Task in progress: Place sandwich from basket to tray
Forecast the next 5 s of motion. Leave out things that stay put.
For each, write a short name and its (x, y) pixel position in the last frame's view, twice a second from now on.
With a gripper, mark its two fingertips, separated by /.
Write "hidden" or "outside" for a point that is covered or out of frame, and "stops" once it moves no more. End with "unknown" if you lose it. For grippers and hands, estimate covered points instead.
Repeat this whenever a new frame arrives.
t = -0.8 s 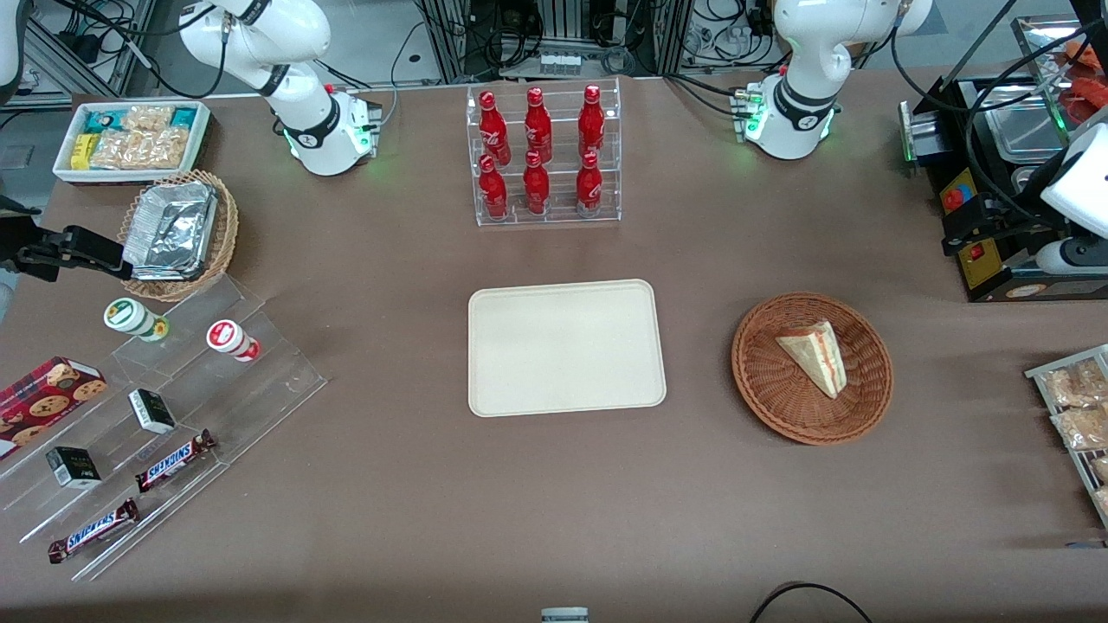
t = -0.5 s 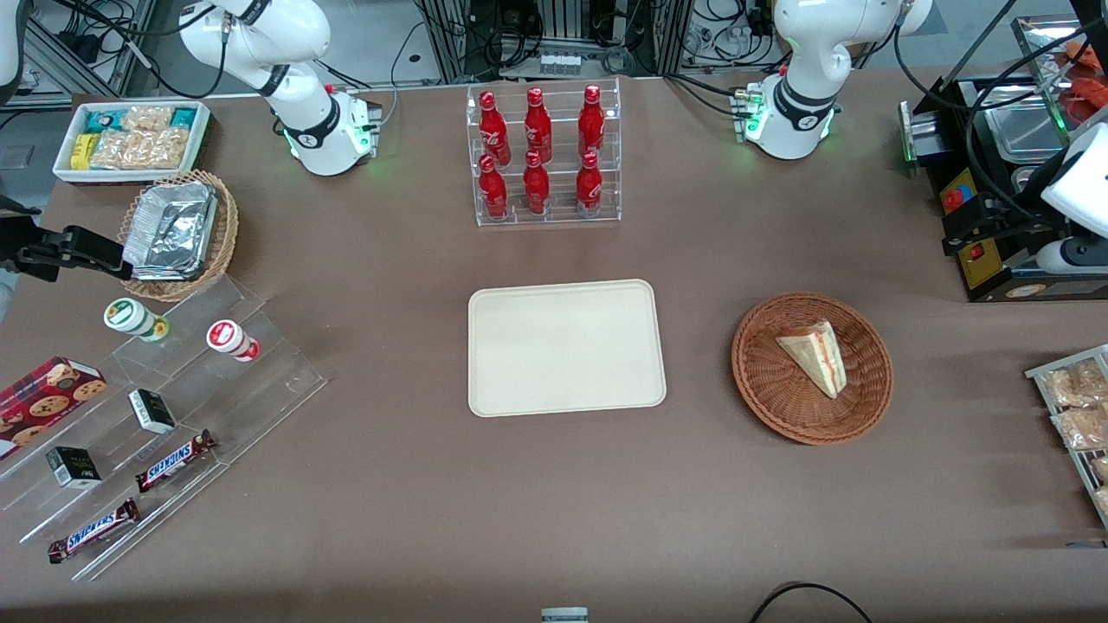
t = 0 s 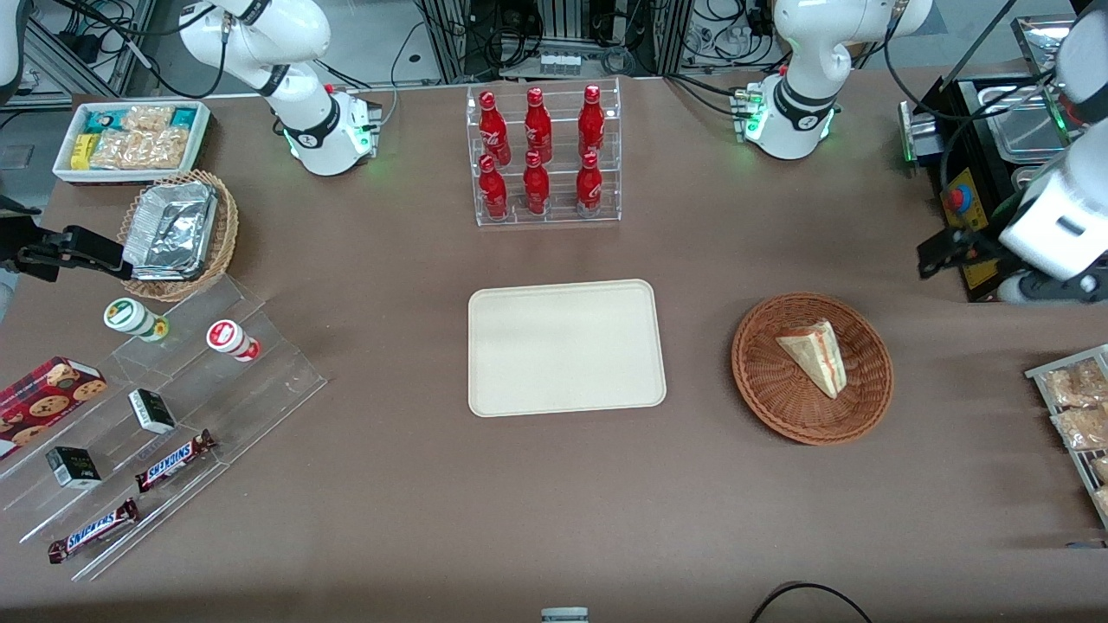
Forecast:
triangular sandwich: (815, 355) (815, 355) (815, 355) (815, 355) (815, 355) (815, 355) (819, 352) (804, 347) (717, 345) (628, 347) (574, 348)
gripper: (925, 273)/(995, 270) (864, 338)/(914, 319) (828, 337)/(871, 315) (814, 348)/(853, 326) (804, 352)/(842, 330) (805, 350)/(831, 334) (809, 348)/(820, 341) (828, 326)/(836, 321) (701, 321)/(709, 318) (602, 336)/(610, 333) (568, 327)/(576, 326)

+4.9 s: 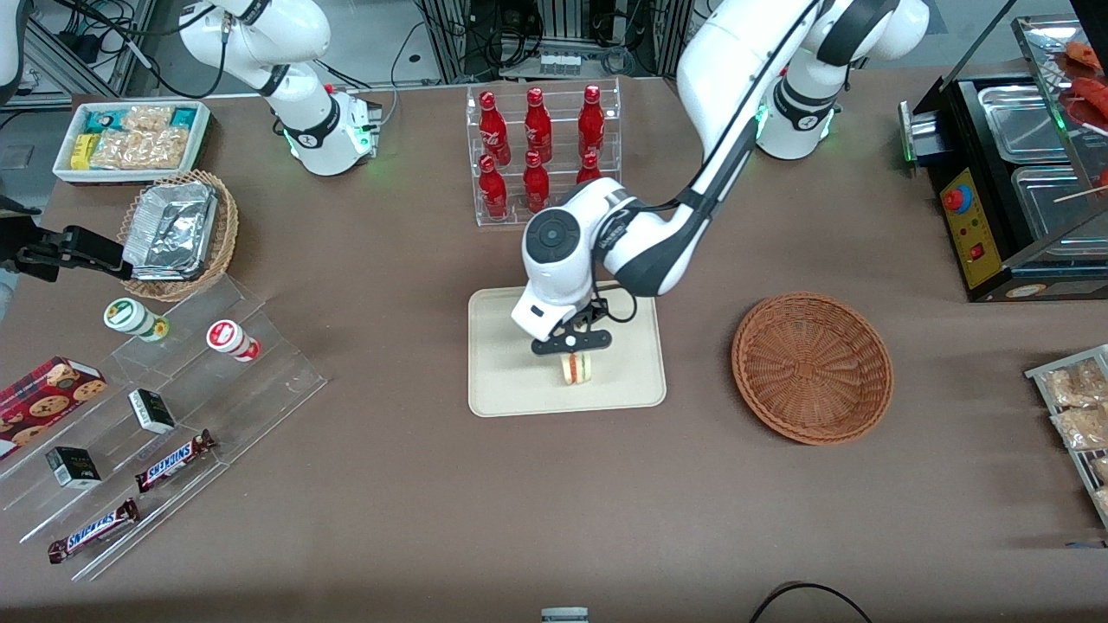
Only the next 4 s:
gripper: (569, 328)/(577, 327) (567, 327)/(574, 327) (559, 328)/(576, 326) (540, 333)/(588, 328) (616, 318)/(672, 301) (757, 291)/(821, 274) (877, 270)/(946, 263) (914, 260)/(984, 256) (916, 259)/(987, 256)

